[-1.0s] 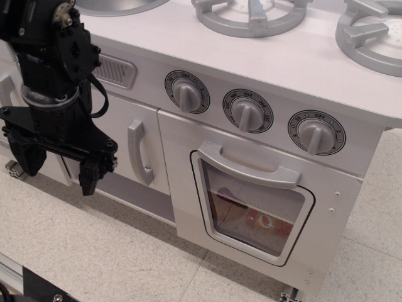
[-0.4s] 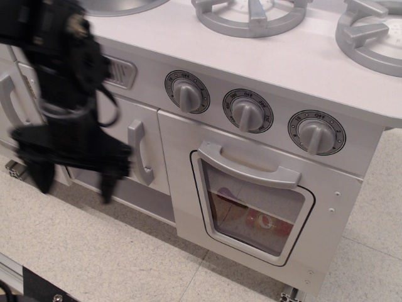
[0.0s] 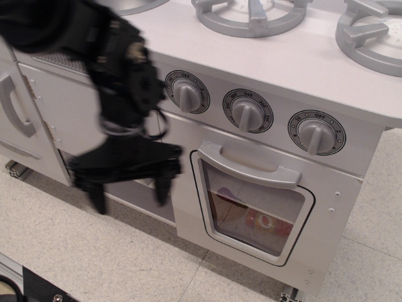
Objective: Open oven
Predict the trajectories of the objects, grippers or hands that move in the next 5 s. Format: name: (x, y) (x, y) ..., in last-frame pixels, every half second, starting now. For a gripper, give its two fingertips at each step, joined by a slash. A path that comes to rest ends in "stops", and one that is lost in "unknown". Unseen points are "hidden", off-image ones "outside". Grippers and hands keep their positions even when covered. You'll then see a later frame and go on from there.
white oven door with window: (251, 207) (251, 207) (251, 207) (251, 207) (251, 207) (250, 208) (247, 218) (243, 227) (242, 230) stops
black robot gripper: (102, 213)/(161, 204) (167, 224)/(213, 197) (186, 211)/(225, 177) (192, 200)/(222, 162) (204, 198)/(231, 159) (213, 203)/(239, 164) (204, 217)/(234, 178) (181, 215)/(221, 185) (157, 198)/(209, 181) (141, 156)/(193, 145) (136, 149)/(185, 147)

